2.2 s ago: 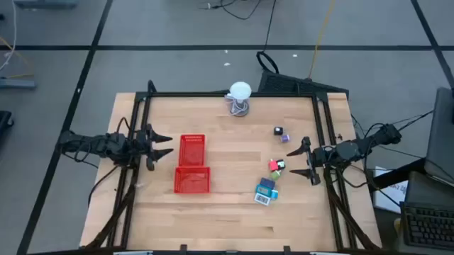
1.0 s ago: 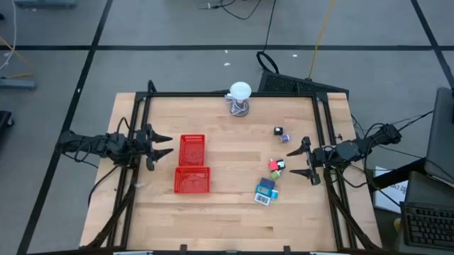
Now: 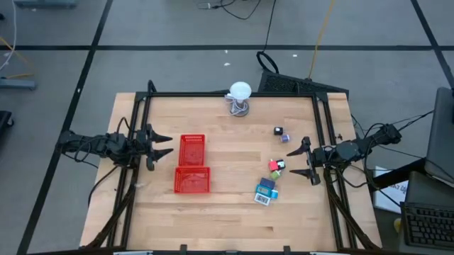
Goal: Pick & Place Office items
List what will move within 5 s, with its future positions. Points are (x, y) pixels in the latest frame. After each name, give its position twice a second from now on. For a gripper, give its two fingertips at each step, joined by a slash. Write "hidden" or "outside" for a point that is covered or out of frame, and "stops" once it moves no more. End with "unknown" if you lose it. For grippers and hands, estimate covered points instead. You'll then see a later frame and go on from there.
robot's right gripper: (288, 172)/(285, 159) (288, 172)/(285, 159) (289, 171)/(286, 158) (289, 155)/(288, 144) (278, 147)/(283, 136) (269, 144)/(274, 133) (273, 141)/(277, 131) (277, 132)/(282, 124) (278, 135)/(282, 128) (288, 135)/(295, 130) (291, 136)/(298, 133)

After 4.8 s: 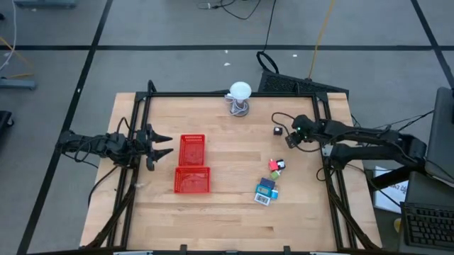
small purple and white roll: hidden hidden hidden hidden (270, 132) (256, 142) (248, 144) (246, 138) (246, 130) (238, 126) (231, 122)
robot's left gripper: (173, 139)/(174, 149) (173, 139)/(174, 149) (173, 139)/(174, 149) (173, 139)/(174, 149) (173, 139)/(174, 149) (174, 133)/(175, 142) (198, 131)/(201, 140) (236, 133)/(239, 143) (250, 123)/(255, 133) (249, 124)/(253, 130) (237, 116)/(241, 122)
robot's right gripper: (293, 136)/(300, 132) (292, 138)/(299, 134) (293, 137)/(297, 135) (287, 132)/(291, 130) (269, 136)/(271, 132) (254, 147)/(254, 141) (246, 148)/(246, 142) (244, 136)/(246, 130) (247, 132)/(249, 126) (247, 132)/(249, 126) (250, 128)/(255, 120)

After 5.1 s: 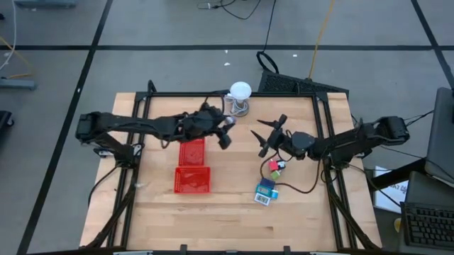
small purple and white roll: (229, 121) hidden hidden hidden hidden hidden hidden hidden hidden hidden (192, 148)
robot's left gripper: (228, 117)/(232, 123) (195, 129)/(200, 134) (187, 142)/(192, 146) (187, 143)/(192, 146) (188, 143)/(193, 146) (188, 145)/(193, 148) (188, 145)/(195, 151) (191, 141)/(202, 150) (199, 130)/(206, 141) (202, 130)/(210, 141) (204, 130)/(211, 141)
robot's right gripper: (251, 129)/(257, 120) (262, 125)/(268, 117) (264, 123)/(270, 115) (264, 123)/(269, 115) (264, 123)/(269, 115) (264, 123)/(269, 115) (264, 123)/(269, 115) (263, 124)/(269, 116) (270, 126)/(276, 119) (274, 131)/(283, 125) (262, 137)/(268, 131)

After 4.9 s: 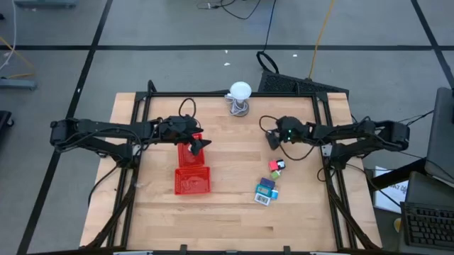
small black cube: (277, 133) (267, 135) (266, 130) (267, 128) (267, 128) hidden hidden hidden (247, 153) (248, 163) (248, 162)
robot's left gripper: (203, 130)/(211, 141) (204, 130)/(211, 141) (205, 129)/(212, 140) (204, 129)/(212, 141) (204, 130)/(212, 140) (204, 129)/(212, 141) (204, 129)/(212, 140) (203, 127)/(212, 137) (223, 138)/(226, 155) (241, 148)/(239, 163) (247, 151)/(244, 163)
robot's right gripper: (265, 136)/(272, 130) (262, 136)/(268, 129) (268, 132)/(275, 125) (264, 132)/(272, 126) (264, 127)/(271, 122) (265, 122)/(273, 116) (261, 131)/(268, 124) (256, 131)/(259, 127) (245, 158)/(244, 152) (247, 164)/(244, 160) (248, 163)/(245, 158)

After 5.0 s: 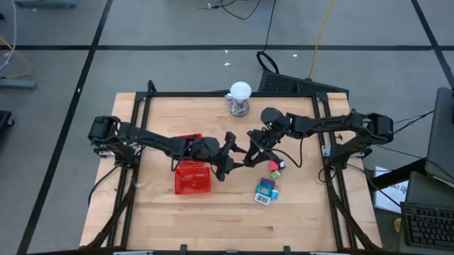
small black cube: (248, 162) (244, 156) (245, 159) (230, 143) (221, 133) hidden hidden hidden hidden hidden hidden
robot's left gripper: (247, 151)/(244, 163) (248, 147)/(245, 158) (248, 154)/(245, 161) (242, 144)/(241, 152) (198, 129)/(201, 135) (183, 139)/(186, 145) (183, 140)/(186, 146) (183, 142)/(186, 147) (186, 147)/(189, 153) (186, 144)/(191, 157) (211, 137)/(214, 152)
robot's right gripper: (248, 163)/(245, 158) (245, 157)/(242, 153) (247, 161)/(244, 157) (250, 162)/(244, 154) (247, 155)/(244, 145) (247, 155)/(244, 144) (247, 155)/(243, 144) (247, 155)/(243, 144) (247, 155)/(243, 144) (253, 156)/(249, 145) (280, 175)/(277, 163)

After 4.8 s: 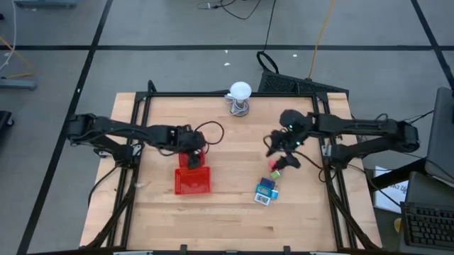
black cube with white label: hidden hidden hidden hidden (277, 150) (271, 151) (268, 152) (268, 152) (263, 150) (256, 138) (254, 136)
robot's left gripper: (199, 141)/(203, 155) (218, 130)/(221, 145) (218, 123)/(222, 139) (218, 123)/(222, 137) (218, 122)/(222, 137) (218, 123)/(222, 136) (218, 122)/(222, 136) (218, 122)/(222, 135) (218, 122)/(222, 135) (226, 127)/(229, 141) (238, 129)/(241, 141)
robot's right gripper: (272, 168)/(267, 157) (289, 186)/(286, 174) (278, 172)/(278, 160) (277, 143)/(285, 133) (273, 152)/(280, 143) (271, 148)/(278, 139) (265, 154)/(271, 144) (264, 154)/(269, 146) (262, 152)/(264, 147) (253, 139)/(254, 133) (254, 138)/(254, 132)

